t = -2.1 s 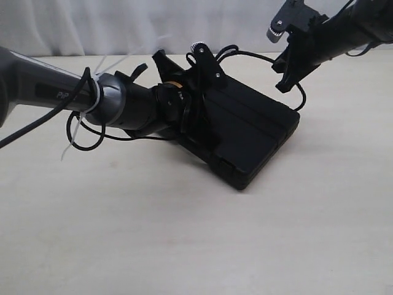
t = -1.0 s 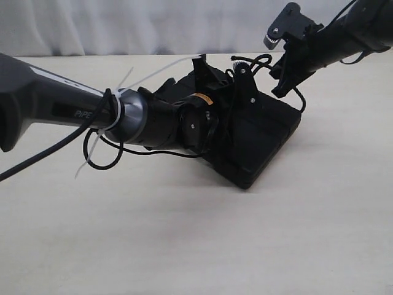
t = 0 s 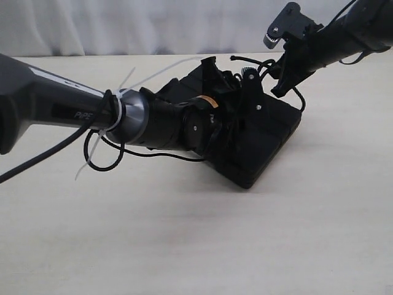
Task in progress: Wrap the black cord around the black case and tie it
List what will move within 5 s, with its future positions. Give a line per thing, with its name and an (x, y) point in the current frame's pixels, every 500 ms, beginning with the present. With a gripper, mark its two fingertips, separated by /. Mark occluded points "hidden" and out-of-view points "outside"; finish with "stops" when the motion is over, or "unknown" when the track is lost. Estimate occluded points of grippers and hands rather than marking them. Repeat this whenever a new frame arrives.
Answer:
black cord: (257, 85) (257, 85) (252, 85) (247, 88) (252, 93) (254, 93) (254, 93) (254, 93) (252, 90) (244, 79) (234, 60)
robot's left gripper: (238, 82)/(247, 113) (220, 42)/(237, 73) (219, 44)/(217, 74) (231, 41)/(234, 56) (216, 65)/(216, 65) (210, 63)/(210, 63) (191, 42)/(191, 42) (190, 57)/(190, 57) (190, 57)/(190, 57) (189, 59)/(189, 59) (212, 65)/(212, 65)
robot's right gripper: (272, 75)/(274, 73) (272, 75)/(274, 73) (263, 70)/(264, 68) (248, 67)/(249, 65) (243, 77)/(252, 51) (259, 27)/(280, 16) (249, 74)/(269, 75) (224, 78)/(239, 61) (238, 82)/(241, 77) (215, 32)/(217, 31) outside

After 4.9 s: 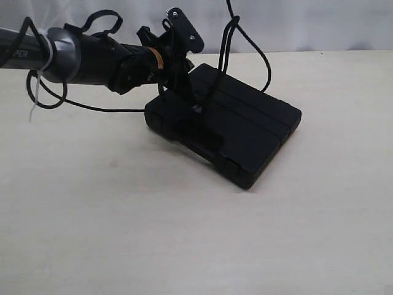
black cord: (231, 59) (243, 64) (254, 68) (253, 67) (253, 68) (248, 65) (249, 66) (249, 66) (252, 69) (265, 75) (284, 95)
robot's left gripper: (195, 68)/(195, 68) (233, 38)/(233, 38) (255, 114)/(255, 114) (238, 101)/(238, 101) (251, 49)/(251, 49) (256, 63)/(256, 63) (259, 98)/(259, 98) (251, 48)/(251, 48) (256, 88)/(256, 88) (251, 101)/(251, 101) (251, 79)/(251, 79)
robot's right gripper: outside outside outside outside outside outside outside outside outside outside (373, 69)/(375, 69)

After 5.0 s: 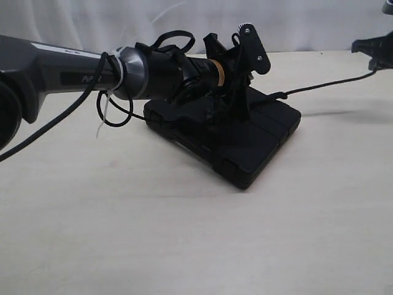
black cord: (284, 95) (285, 97) (276, 98) stops
robot's left gripper: (251, 79)/(251, 79) (261, 82)/(261, 82) (249, 64)/(249, 64) outside outside outside outside outside outside outside outside
robot's right gripper: (373, 69)/(375, 69) (376, 94)/(378, 94) (384, 37)/outside outside outside outside outside outside outside stops

